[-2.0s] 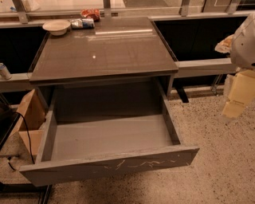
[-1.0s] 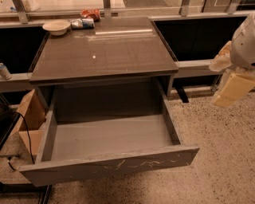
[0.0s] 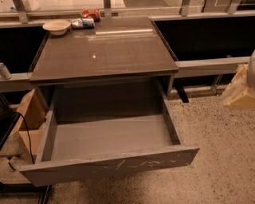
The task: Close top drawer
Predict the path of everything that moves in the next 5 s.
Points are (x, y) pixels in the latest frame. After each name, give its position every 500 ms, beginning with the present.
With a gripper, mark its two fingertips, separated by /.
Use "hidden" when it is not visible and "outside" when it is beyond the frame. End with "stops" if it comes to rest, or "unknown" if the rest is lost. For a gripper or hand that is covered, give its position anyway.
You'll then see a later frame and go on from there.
robot gripper with yellow fingers: (222, 98)/(223, 104) (226, 115)/(227, 120) (223, 136)/(224, 142) (220, 144)/(220, 151) (218, 152)/(217, 160) (213, 156)/(212, 165) (209, 161)/(208, 171) (205, 167)/(204, 176) (197, 171)/(196, 177) (189, 172)/(188, 178) (180, 171)/(180, 176)

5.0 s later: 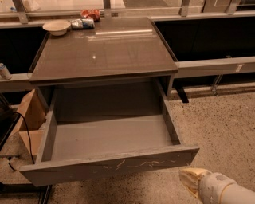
gray scratched drawer: (110, 128) (110, 128) (110, 128) (110, 127) (110, 124) (110, 123) (110, 123) (109, 119) (109, 117) (109, 115) (109, 114)
robot gripper with yellow fingers: (180, 171)/(180, 176) (173, 167)/(173, 172) (167, 162)/(167, 166) (165, 157)/(165, 161) (165, 153)/(165, 157) (164, 153)/(164, 157) (164, 152)/(164, 156) (161, 148)/(161, 152) (160, 146)/(160, 150) (158, 143)/(158, 147) (157, 142)/(157, 145)

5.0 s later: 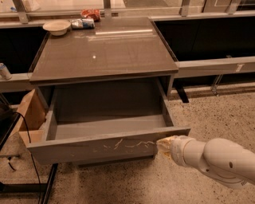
gray scratched drawer: (109, 114) (109, 113) (109, 112) (109, 109) (108, 107) (108, 102) (108, 98) (108, 94) (107, 93) (107, 91) (107, 89)
robot gripper with yellow fingers: (157, 142)/(157, 145) (154, 140)/(154, 144) (149, 139)/(149, 143) (144, 138)/(144, 141) (139, 137)/(140, 140) (133, 131)/(134, 135) (130, 126)/(130, 129) (129, 121)/(129, 124) (128, 119)/(129, 122) (127, 116)/(128, 119) (126, 113)/(127, 116)

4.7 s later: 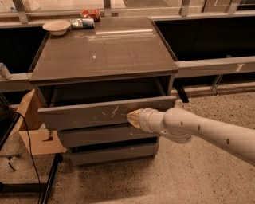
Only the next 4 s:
gray scratched drawer: (107, 90) (107, 88) (107, 86) stops
robot gripper with yellow fingers: (127, 115)/(127, 118) (126, 112)/(126, 115) (124, 109)/(125, 112) (123, 108)/(124, 111) (125, 110)/(126, 113) (127, 114)/(127, 117) (128, 118)/(129, 121) (128, 115)/(130, 124) (127, 108)/(131, 135)

